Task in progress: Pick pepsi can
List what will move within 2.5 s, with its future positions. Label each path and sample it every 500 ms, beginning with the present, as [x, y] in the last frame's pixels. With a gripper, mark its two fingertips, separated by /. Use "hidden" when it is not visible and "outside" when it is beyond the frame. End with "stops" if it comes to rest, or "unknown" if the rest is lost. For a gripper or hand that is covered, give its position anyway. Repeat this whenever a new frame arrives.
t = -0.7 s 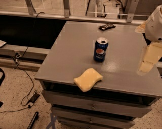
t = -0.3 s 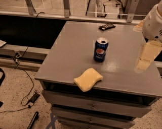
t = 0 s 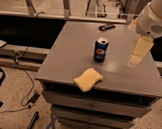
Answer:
robot gripper: [131, 66]/[129, 27] [119, 61]/[120, 28] [110, 59]/[114, 29] [104, 59]/[108, 31] [100, 57]/[104, 36] [98, 54]/[101, 41]

